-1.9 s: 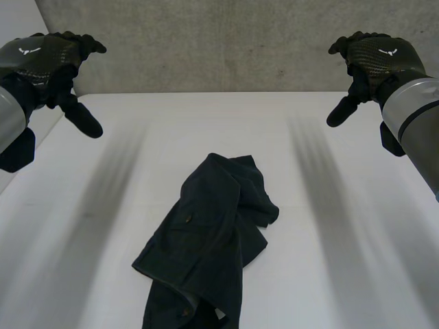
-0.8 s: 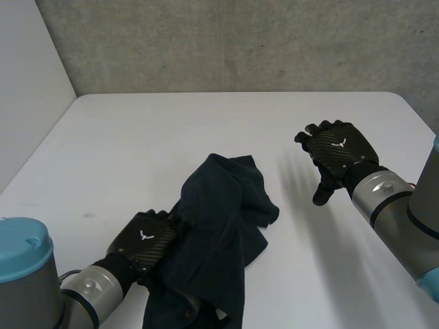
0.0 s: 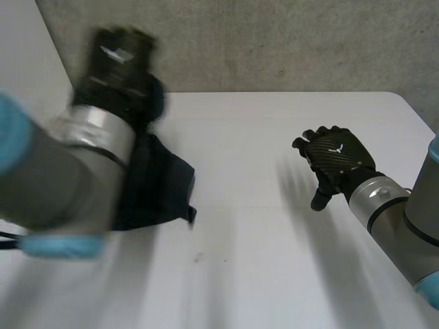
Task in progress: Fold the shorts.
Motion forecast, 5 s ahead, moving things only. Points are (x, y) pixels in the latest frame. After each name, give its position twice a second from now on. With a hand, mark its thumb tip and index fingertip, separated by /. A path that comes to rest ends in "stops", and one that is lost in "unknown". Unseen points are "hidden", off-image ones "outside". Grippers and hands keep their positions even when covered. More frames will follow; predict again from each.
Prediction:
dark shorts: (141, 175) (221, 209) (223, 203) (225, 197) (302, 175) (302, 175) (296, 174) (290, 172) (260, 170) (222, 165) (219, 153)
left robot hand: (150, 93)/(155, 58) (246, 211)/(284, 137) (193, 212)/(221, 139) (141, 214)/(157, 141) (141, 212)/(156, 139) (164, 216)/(184, 147) (184, 204)/(199, 154) (203, 193)/(215, 162) (180, 158)/(191, 132) (139, 119)/(153, 91) (146, 127)/(158, 100)
right robot hand: (316, 207)/(294, 144) (337, 194)/(320, 132) (327, 179)/(314, 136) (318, 163)/(308, 141) (367, 133)/(359, 86) (320, 272)/(305, 215) (319, 220)/(304, 175) (317, 168)/(302, 136) (319, 141)/(302, 113) (319, 134)/(299, 103) (303, 135)/(284, 107)

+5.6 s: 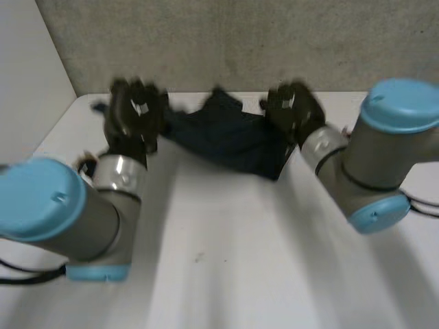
dark shorts: (216, 137) (226, 164) (222, 164) (217, 154) (243, 171) (267, 130) (276, 44) (250, 128) (251, 182) (257, 204) (266, 183)
left robot hand: (155, 137)/(165, 111) (158, 209)/(165, 182) (132, 191)/(139, 167) (117, 140)/(127, 119) (173, 135)/(182, 115) (206, 132)/(214, 113) outside (163, 193)/(171, 171) (149, 202)/(161, 176) (162, 205)/(175, 181) (216, 134)/(224, 111)
right robot hand: (283, 137)/(266, 111) (292, 206)/(277, 178) (297, 195)/(283, 166) (322, 143)/(305, 117) (329, 158)/(313, 135) (333, 167)/(318, 146) outside (310, 200)/(294, 173) (322, 226)/(303, 198) (332, 237)/(312, 212) (329, 175)/(314, 152)

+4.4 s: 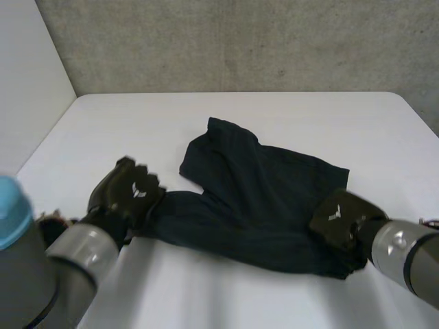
dark shorts: (255, 209) (266, 184) (264, 180) (262, 177) (264, 175) (280, 178) (268, 182) (255, 186) stops
left robot hand: (148, 223)/(163, 197) (217, 135)/(224, 117) (213, 129)/(223, 90) (209, 123)/(221, 64) (203, 126)/(216, 51) (186, 163)/(199, 89) (176, 184)/(189, 111) (185, 160)/(200, 88) (255, 159)/(274, 115) (247, 180)/(259, 138) (238, 201)/(244, 161)
right robot hand: (333, 254)/(312, 228) (328, 173)/(313, 152) (332, 185)/(317, 150) (336, 197)/(322, 148) (343, 202)/(330, 146) (364, 179)/(351, 144) (283, 156)/(273, 134) (255, 175)/(219, 123) (306, 169)/(294, 117) (298, 181)/(284, 132) (291, 193)/(274, 148)

